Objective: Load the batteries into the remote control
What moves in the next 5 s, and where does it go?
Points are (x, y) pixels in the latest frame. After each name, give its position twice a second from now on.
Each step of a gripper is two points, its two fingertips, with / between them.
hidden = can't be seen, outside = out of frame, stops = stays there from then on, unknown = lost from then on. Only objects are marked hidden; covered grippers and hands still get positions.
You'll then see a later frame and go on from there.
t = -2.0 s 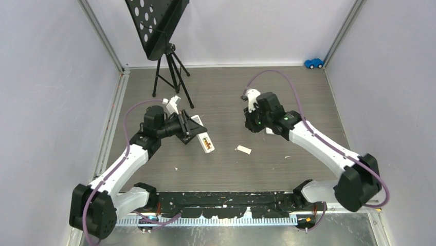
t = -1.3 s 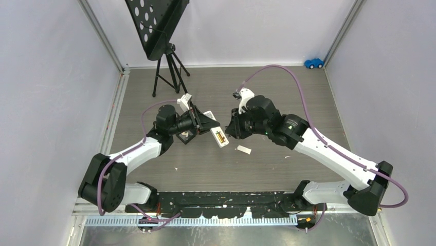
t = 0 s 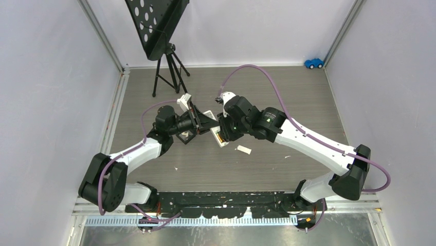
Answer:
white remote control: (216, 129) (216, 129) (215, 136) (217, 142) (217, 146) (213, 144) (206, 140) (203, 140) (203, 142) stops
dark green battery: (222, 136) (222, 136) (222, 143) hidden hidden (231, 159) (241, 161) (252, 164) (263, 167) (274, 170) hidden
robot's left gripper: (219, 125)/(219, 123) (219, 125)/(219, 123) (216, 131)/(218, 129) (215, 146)/(219, 145) (214, 146)/(218, 146) (211, 142)/(214, 142) (203, 138)/(207, 137) stops
robot's right gripper: (221, 136)/(225, 134) (220, 133)/(226, 130) (220, 135)/(229, 132) (231, 151)/(239, 152) (233, 156)/(240, 158) (238, 158)/(244, 161) (239, 156)/(245, 158) (243, 160)/(247, 160) (249, 157)/(261, 159) (266, 165)/(279, 172) (270, 169)/(272, 170)

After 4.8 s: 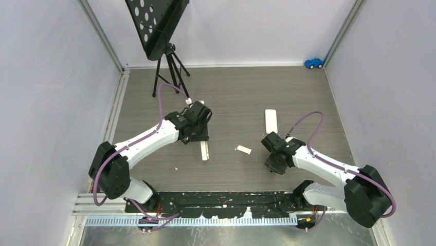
white remote control: (204, 142) (210, 143) (218, 142) (223, 139) (223, 138) (224, 135) (225, 129) (225, 124) (223, 121) stops
dark green battery: hidden hidden hidden (228, 148) (228, 148) (228, 144) (229, 137) (230, 130) (228, 126) stops
robot's left gripper: (203, 139)/(207, 138) (203, 139)/(207, 139) (222, 139)/(225, 139) (228, 135)/(229, 135) (228, 135)/(229, 134) (227, 135)/(229, 134) (228, 134)/(230, 132) (228, 118)/(228, 115) (226, 117)/(226, 114) stops
robot's right gripper: (270, 167)/(276, 170) (269, 168)/(271, 169) (246, 152)/(248, 152) (229, 153)/(231, 152) (230, 154)/(232, 154) (227, 152)/(232, 151) (226, 145)/(238, 144) (228, 131)/(238, 136) (229, 125)/(234, 131) (230, 125)/(232, 128) (228, 124)/(230, 127)

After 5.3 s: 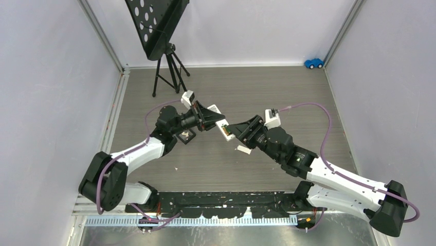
white remote control: (221, 123) (214, 128) (204, 133) (209, 137) (214, 141) (220, 145) stops
dark green battery: (227, 130) (219, 137) (210, 142) (215, 145) (220, 148) (225, 151) stops
robot's left gripper: (224, 119)/(225, 116) (219, 125)/(220, 125) (205, 128)/(207, 128) (200, 128)/(202, 127) (207, 139)/(209, 137) (219, 142)/(221, 140) (213, 144)/(220, 136) (204, 150)/(215, 140) (197, 148)/(212, 141) (210, 140)/(222, 137) (219, 143)/(229, 140)
robot's right gripper: (228, 126)/(234, 132) (227, 130)/(238, 131) (239, 136)/(254, 135) (241, 148)/(252, 141) (241, 152)/(250, 146) (248, 147)/(253, 145) (247, 147)/(254, 146) (244, 147)/(254, 146) (247, 147)/(253, 147) stops

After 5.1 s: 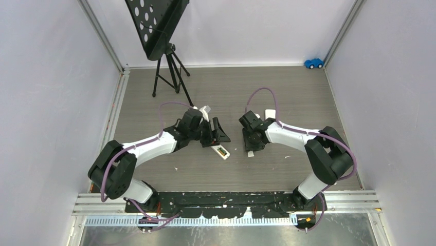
robot's left gripper: (219, 143)/(229, 140) (220, 142)/(230, 139) (221, 142)/(230, 139) (223, 144)/(231, 141) (227, 144)/(234, 140) (229, 144)/(232, 142) (223, 144)/(228, 142) (220, 144)/(226, 142) stops
robot's right gripper: (248, 151)/(254, 150) (247, 156)/(258, 154) (248, 155)/(253, 154) (247, 153)/(252, 152) (236, 153)/(240, 152) (232, 154)/(235, 153) (237, 148)/(250, 145) (247, 148)/(261, 145) (243, 147)/(255, 144) (244, 152)/(255, 149) (244, 153)/(255, 151)

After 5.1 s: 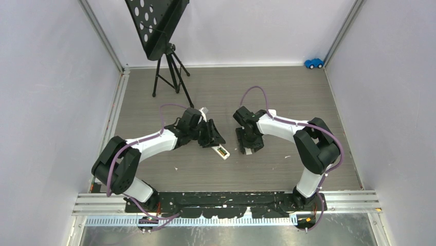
small white battery cover: (248, 148) (249, 148) (246, 147) (233, 142) (228, 144) hidden hidden hidden hidden (221, 158) (224, 154)
robot's left gripper: (219, 144)/(224, 142) (220, 144)/(225, 141) (221, 143)/(226, 141) (223, 142)/(230, 138) (224, 140)/(227, 139) (222, 142)/(222, 142) (212, 141)/(213, 141) (210, 144)/(210, 144) (206, 149)/(214, 136) (194, 143)/(207, 136) (192, 145)/(205, 141)
robot's right gripper: (244, 153)/(255, 151) (246, 154)/(253, 153) (246, 154)/(252, 153) (232, 151)/(237, 149) (228, 152)/(232, 150) (225, 148)/(236, 143) (217, 157)/(223, 145) (213, 150)/(214, 145) (217, 146)/(217, 146) (221, 161)/(222, 161) (223, 159)/(224, 159)

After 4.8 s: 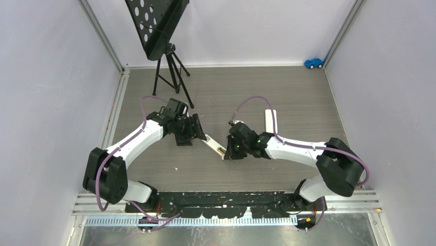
small white battery cover: (224, 155) (223, 153) (224, 144) stops
robot's right gripper: (226, 158)/(226, 158) (226, 155)/(226, 155) (225, 145)/(225, 145) (223, 146)/(223, 146) (224, 146)/(224, 146) (225, 147)/(225, 148) (226, 148)/(226, 148) (226, 147)/(227, 147) (225, 147)/(226, 147) (225, 147)/(227, 148) (225, 147)/(229, 149)

